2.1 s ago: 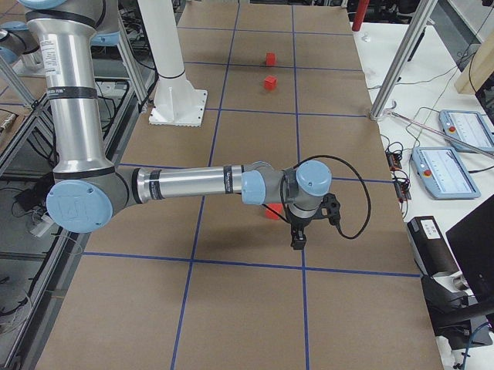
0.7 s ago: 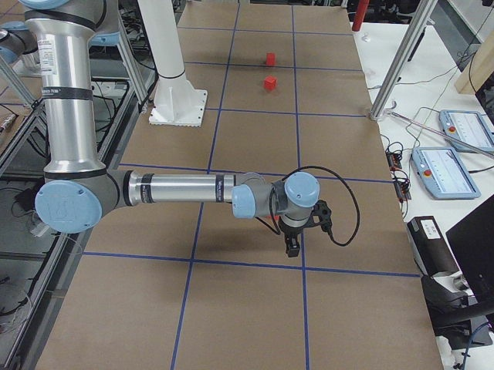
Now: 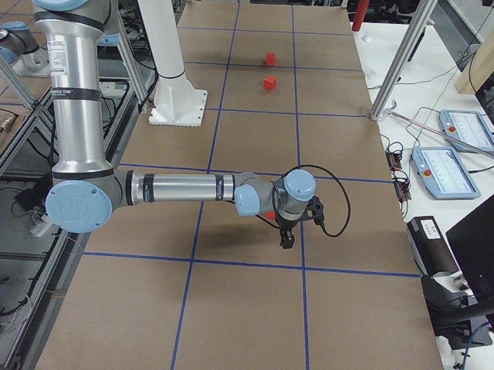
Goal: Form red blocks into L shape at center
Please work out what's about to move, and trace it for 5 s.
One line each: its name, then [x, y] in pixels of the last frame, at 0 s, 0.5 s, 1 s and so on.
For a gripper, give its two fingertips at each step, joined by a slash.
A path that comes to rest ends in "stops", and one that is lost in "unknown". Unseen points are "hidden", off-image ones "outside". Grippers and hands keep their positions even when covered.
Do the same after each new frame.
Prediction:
red block: [273, 211] [273, 211] [273, 211] [273, 211] [273, 210] [273, 206] [270, 179] [267, 142] [264, 111] [263, 109] [261, 107]
robot's right gripper: [278, 220]/[283, 243] [281, 208]/[280, 229] [284, 201]/[279, 221] [282, 199]/[276, 218] [279, 199]/[274, 218] [275, 202]/[272, 213] [280, 169]/[278, 180] [278, 127]/[277, 136] [265, 104]/[265, 112] [262, 99]/[262, 106] [262, 101]/[261, 108]

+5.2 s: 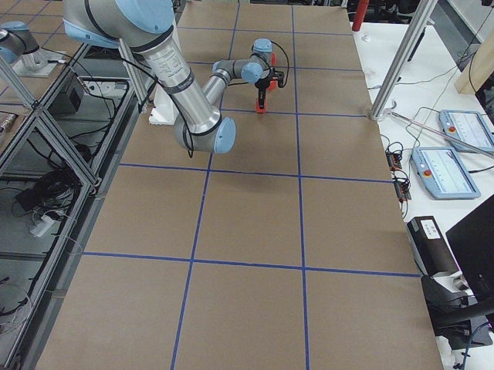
robot's left gripper: outside outside outside outside outside outside [273, 5]/[279, 8] [273, 32]/[282, 36] [266, 52]/[276, 57] [266, 64]/[275, 71] [263, 73]/[273, 79]
robot's right gripper: [262, 101]/[261, 108] [261, 102]/[260, 109] [260, 103]/[260, 110] [260, 103]/[259, 110] [259, 101]/[258, 111] [265, 99]/[264, 111] [273, 109]/[271, 124] [280, 125]/[278, 140] [280, 137]/[279, 153] stops

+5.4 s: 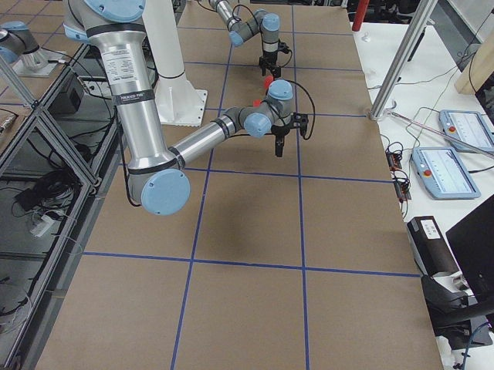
robot's left gripper: [264, 75]/[274, 82] [265, 78]/[275, 85] [269, 81]/[275, 85] [278, 86]/[280, 91] [282, 95]/[281, 102] [276, 100]/[275, 106] [272, 102]/[271, 109] stops

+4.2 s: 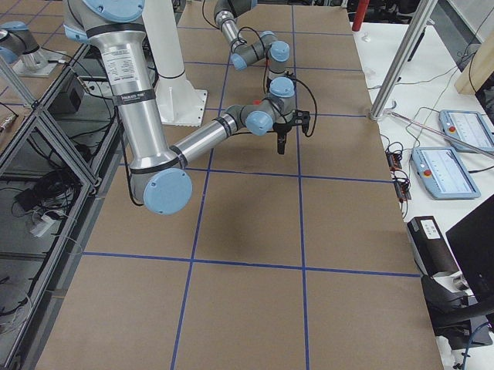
robot's left gripper: [270, 102]/[270, 109] [269, 103]/[269, 110] [268, 102]/[268, 109] [267, 103]/[267, 109] [266, 103]/[266, 110] [266, 103]/[266, 110] [266, 103]/[266, 110] [266, 98]/[266, 109] [263, 75]/[262, 85] [264, 48]/[263, 57] [270, 38]/[268, 46]

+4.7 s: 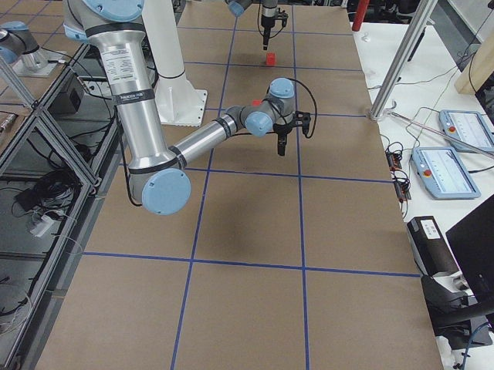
red block: [270, 59] [270, 59] [270, 59] [270, 59] [270, 59] [270, 59] [270, 58] [269, 57] [272, 74] [275, 90] [273, 92]
robot's left gripper: [267, 39]/[265, 48] [273, 43]/[273, 51] [275, 48]/[276, 55] [274, 48]/[275, 55] [272, 51]/[273, 58] [271, 55]/[272, 60] [271, 48]/[273, 52] [268, 54]/[273, 58] [268, 73]/[275, 77] [271, 85]/[280, 88] [269, 89]/[279, 91]
robot's right gripper: [284, 138]/[282, 155] [281, 147]/[280, 164] [279, 151]/[278, 169] [279, 151]/[278, 169] [279, 152]/[278, 170] [279, 153]/[278, 170] [279, 153]/[278, 171] [279, 153]/[278, 171] [279, 156]/[277, 174] [280, 161]/[277, 178] [280, 162]/[277, 180]

